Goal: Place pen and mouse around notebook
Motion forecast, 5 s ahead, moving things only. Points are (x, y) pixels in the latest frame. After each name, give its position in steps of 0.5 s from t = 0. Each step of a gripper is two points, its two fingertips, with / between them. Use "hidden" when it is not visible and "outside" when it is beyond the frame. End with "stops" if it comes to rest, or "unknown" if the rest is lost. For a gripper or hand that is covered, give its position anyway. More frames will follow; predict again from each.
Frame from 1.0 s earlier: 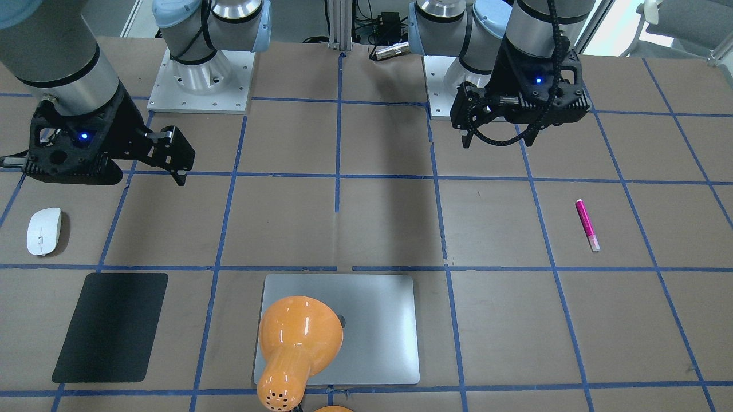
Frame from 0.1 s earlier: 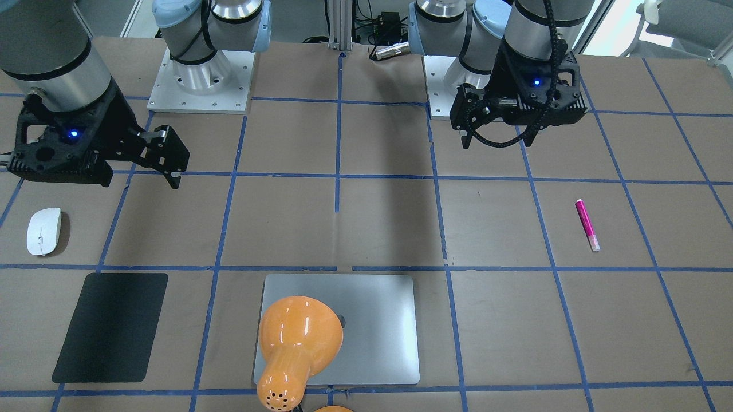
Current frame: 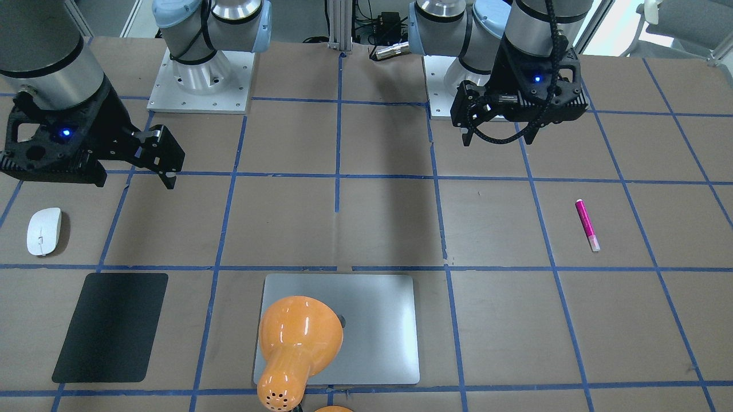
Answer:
white computer mouse: (44, 231) (44, 231) (44, 231) (44, 231) (43, 232) (43, 233) (43, 238) (55, 287) (68, 319) (85, 325) (101, 331)
pink pen: (588, 225) (588, 225) (588, 225) (588, 225) (588, 225) (588, 225) (588, 226) (593, 226) (566, 227) (491, 228) (416, 229)
robot's left gripper: (524, 141)/(468, 143) (557, 125)/(501, 128) (617, 171)/(573, 175) (618, 211)/(580, 211) (622, 219)/(586, 220) (612, 224)/(578, 226) (603, 227)/(577, 228) (592, 229)/(585, 229) (594, 235)/(587, 235) (530, 242)/(524, 246) (426, 235)/(423, 241)
robot's right gripper: (171, 185)/(108, 183) (144, 205)/(85, 199) (87, 229)/(34, 231) (71, 211)/(24, 215) (67, 221)/(23, 225) (69, 223)/(25, 228) (61, 225)/(31, 228) (58, 258)/(25, 258) (108, 318)/(74, 317) (127, 325)/(95, 323) (131, 323)/(82, 321)

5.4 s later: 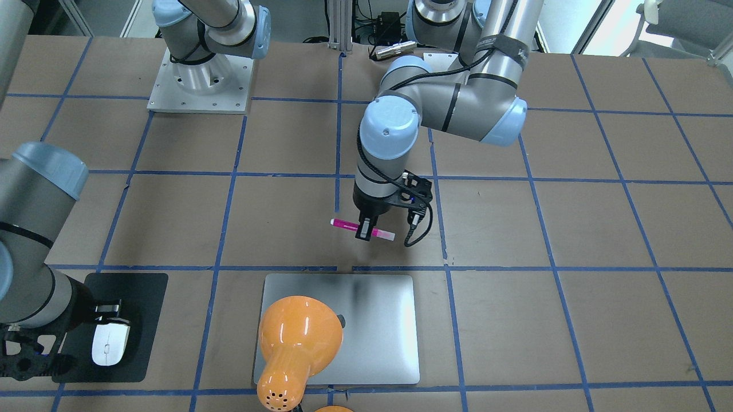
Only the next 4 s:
pink pen: (363, 230) (347, 227) (336, 225) stops
robot's left gripper: (370, 229)/(368, 235) (341, 223)/(339, 229) (343, 220)/(339, 236) (374, 193)/(346, 220) (453, 161)/(407, 173) (503, 138)/(452, 140) stops
robot's right gripper: (130, 317)/(76, 317) (142, 260)/(79, 260) (183, 203)/(117, 203) (195, 197)/(132, 197) (198, 197)/(135, 198) (196, 196)/(133, 197) (197, 196)/(134, 196) (198, 198)/(134, 199) (205, 199)/(143, 201)

